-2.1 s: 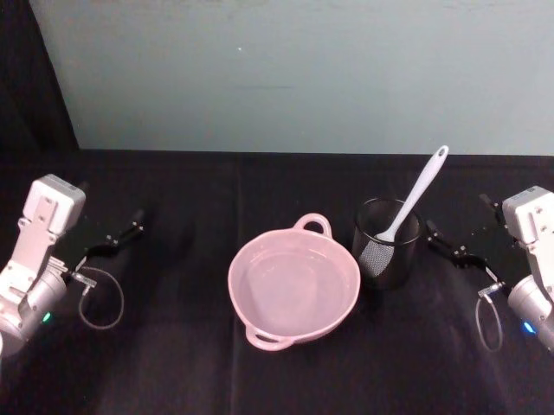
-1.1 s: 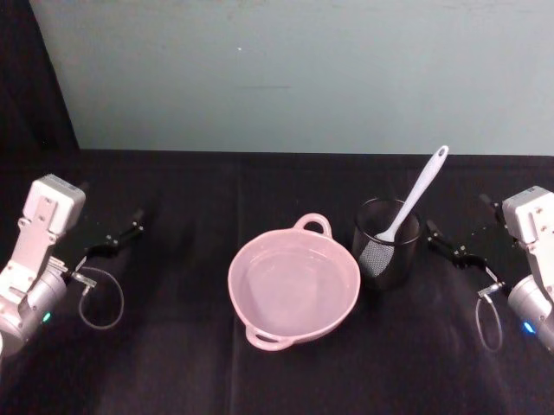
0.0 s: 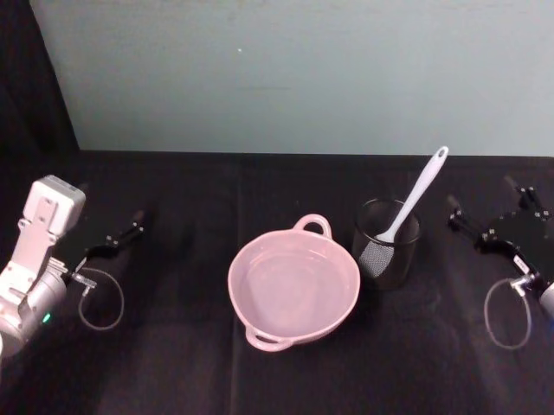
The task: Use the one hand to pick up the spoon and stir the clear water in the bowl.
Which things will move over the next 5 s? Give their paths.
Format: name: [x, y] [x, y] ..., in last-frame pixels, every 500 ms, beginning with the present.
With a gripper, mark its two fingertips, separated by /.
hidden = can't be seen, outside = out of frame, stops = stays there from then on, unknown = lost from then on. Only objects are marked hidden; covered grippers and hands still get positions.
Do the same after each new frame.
white silicone spatula: [403, 216] [403, 216] [403, 216] [403, 216] [403, 216] [403, 216] [402, 213] [401, 202] [400, 159] [399, 117] [324, 137]
robot's right gripper: [450, 203]/[503, 184] [438, 181]/[473, 183] [424, 169]/[454, 176] [407, 164]/[436, 171] [408, 164]/[436, 171] [414, 165]/[430, 169] [422, 168]/[426, 169] [417, 156]/[422, 155] [419, 109]/[424, 106] [402, 62]/[408, 58] [319, 87]/[324, 84]

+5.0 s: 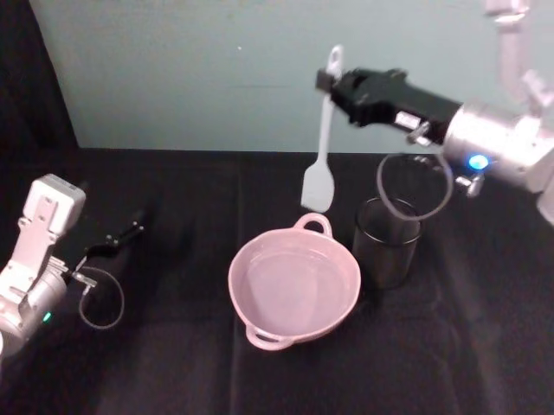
white silicone spatula: [324, 137] [301, 193] [288, 227] [282, 219] [276, 211] [295, 220] [282, 234] [269, 223] [279, 220] [297, 231] [267, 242]
robot's right gripper: [319, 87]/[324, 84] [292, 148]/[297, 144] [277, 184]/[281, 179] [251, 195]/[255, 190] [250, 172]/[255, 167] [282, 182]/[287, 176] [271, 198]/[275, 192] [249, 180]/[254, 175] [273, 165]/[279, 160] [291, 185]/[296, 180] [253, 203]/[258, 198]

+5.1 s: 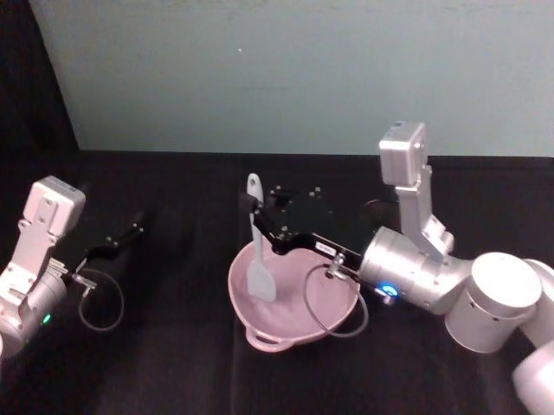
white silicone spatula: [259, 244] [275, 236] [291, 228] [287, 233] [263, 240] [271, 218] [295, 220] [272, 240] [266, 228] [268, 221] [262, 226]
robot's right gripper: [244, 201]/[249, 195] [243, 172]/[248, 167] [280, 167]/[286, 163] [273, 196]/[278, 191] [238, 202]/[243, 196] [254, 169]/[260, 164] [286, 174]/[292, 170] [254, 206]/[259, 201] [240, 185]/[246, 180] [275, 174]/[281, 169] [269, 202]/[274, 196]

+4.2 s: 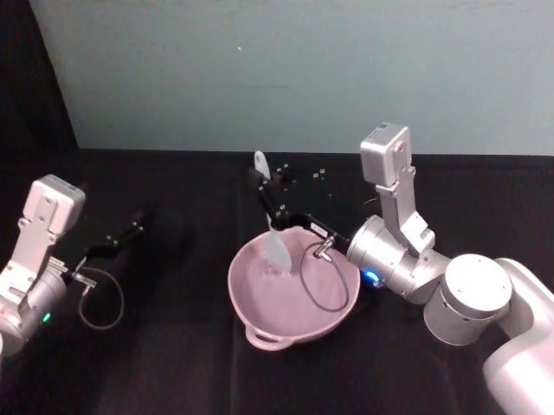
white silicone spatula: [272, 217] [266, 223] [260, 229] [258, 234] [272, 236] [286, 239] [264, 242] [269, 223] [293, 217] [287, 218] [282, 220]
robot's right gripper: [254, 176]/[260, 171] [285, 180]/[291, 175] [250, 209]/[255, 204] [242, 182]/[248, 177] [278, 169]/[284, 164] [280, 191]/[286, 186] [239, 204]/[245, 198] [248, 180]/[254, 175] [278, 183]/[284, 177] [254, 211]/[259, 205] [238, 196]/[244, 190]

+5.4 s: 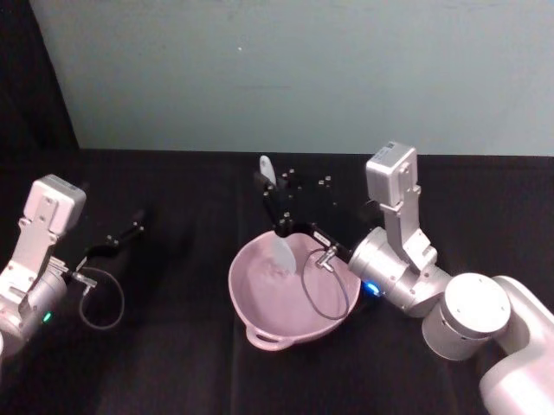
white silicone spatula: [277, 220] [267, 230] [258, 240] [269, 238] [294, 229] [313, 206] [345, 170] [387, 156] [419, 160] [406, 183] [394, 204]
robot's right gripper: [259, 180]/[265, 175] [273, 207]/[278, 201] [236, 218]/[241, 212] [254, 185]/[260, 180] [286, 181]/[292, 176] [302, 164]/[308, 160] [347, 112]/[353, 109] [414, 89]/[420, 87] [433, 107]/[439, 106] [414, 132]/[420, 131] [408, 151]/[413, 151]

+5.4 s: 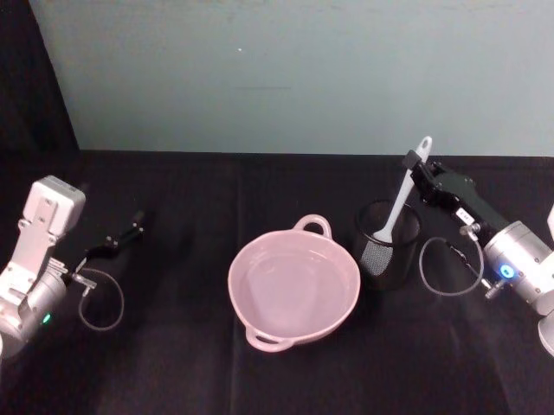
robot's right gripper: [409, 160]/[413, 159] [408, 167]/[412, 166] [405, 166]/[413, 165] [396, 165]/[420, 163] [392, 166]/[425, 164] [392, 177]/[430, 168] [398, 194]/[444, 172] [424, 206]/[476, 180] [474, 221]/[531, 201] [487, 225]/[544, 209] [485, 225]/[542, 208]

